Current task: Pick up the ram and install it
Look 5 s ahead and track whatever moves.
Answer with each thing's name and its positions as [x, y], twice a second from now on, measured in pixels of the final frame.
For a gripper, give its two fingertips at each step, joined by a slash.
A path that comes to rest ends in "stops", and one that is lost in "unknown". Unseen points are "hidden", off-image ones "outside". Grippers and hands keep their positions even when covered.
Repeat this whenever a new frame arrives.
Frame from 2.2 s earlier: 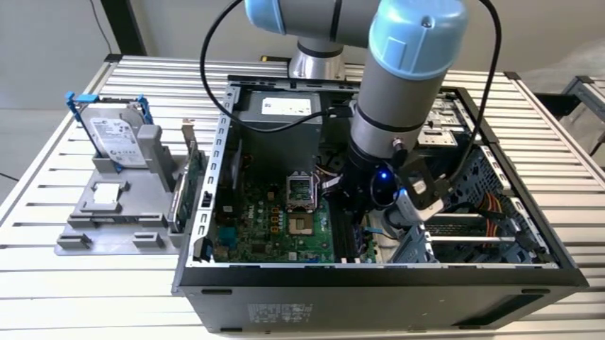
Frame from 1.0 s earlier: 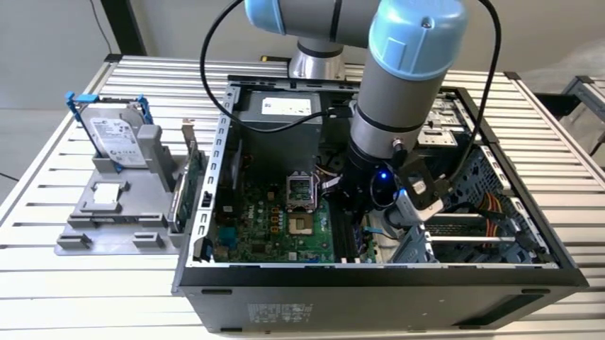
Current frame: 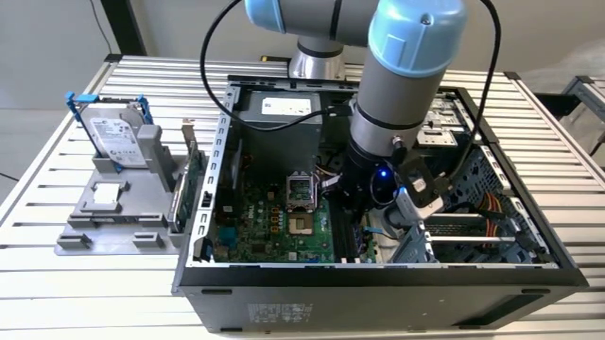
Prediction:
gripper: [355, 218]/[355, 218] [354, 217]/[354, 217] [353, 217]/[353, 217] [353, 217]/[353, 217] [353, 218]/[353, 218] [352, 219]/[352, 219] [352, 219]/[352, 219] [352, 218]/[352, 218] [379, 213]/[328, 215] [381, 210]/[328, 212] [383, 204]/[330, 207]

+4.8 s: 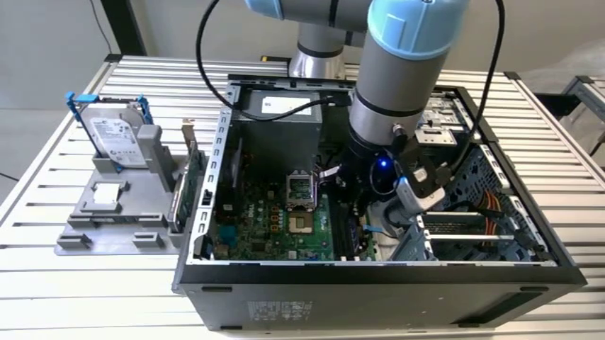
gripper: [382, 207]/[329, 209] [385, 202]/[330, 204] [357, 207]/[357, 207] stops

